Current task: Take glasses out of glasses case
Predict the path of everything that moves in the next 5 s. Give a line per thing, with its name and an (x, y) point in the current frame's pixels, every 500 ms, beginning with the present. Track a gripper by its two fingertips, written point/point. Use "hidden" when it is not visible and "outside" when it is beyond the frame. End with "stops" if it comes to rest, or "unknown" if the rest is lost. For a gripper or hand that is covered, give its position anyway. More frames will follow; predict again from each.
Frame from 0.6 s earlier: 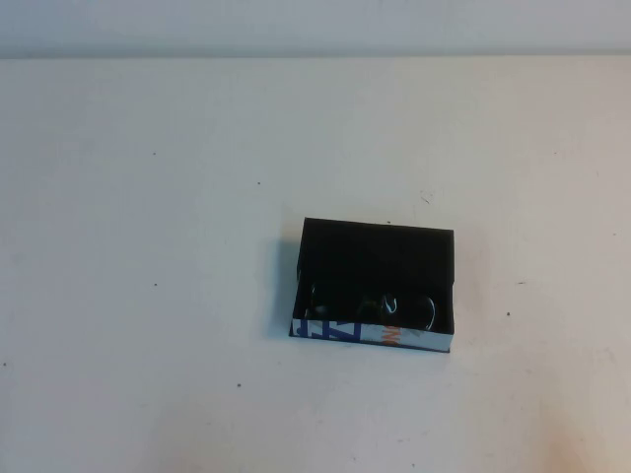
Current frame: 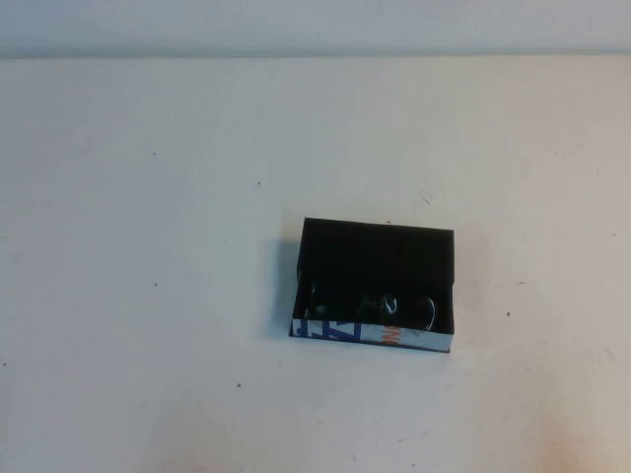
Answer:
black-framed glasses: (371, 308) (371, 308) (371, 308) (371, 308) (371, 309) (372, 312) (375, 321) (375, 321) (374, 313) (383, 275) (457, 199)
black glasses case with printed side: (375, 284) (375, 284) (375, 284) (375, 284) (375, 284) (376, 289) (378, 297) (378, 297) (376, 292) (374, 282) (373, 272)
robot's right gripper: outside outside outside outside (612, 313)/(612, 313) (523, 228)/(523, 228) (406, 274)/(408, 269) (377, 310)/(384, 284) (369, 318)/(377, 294) (364, 281)/(366, 277) (447, 167)/(453, 166)

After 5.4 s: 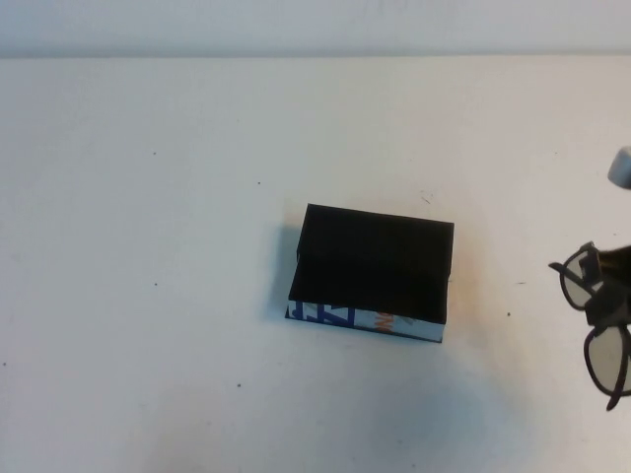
black-framed glasses: (597, 326) (588, 333) (580, 333) (575, 331) stops
robot's right gripper: (607, 308)/(613, 309) (594, 325)/(600, 325) (577, 301)/(601, 304) outside outside outside outside outside outside outside outside

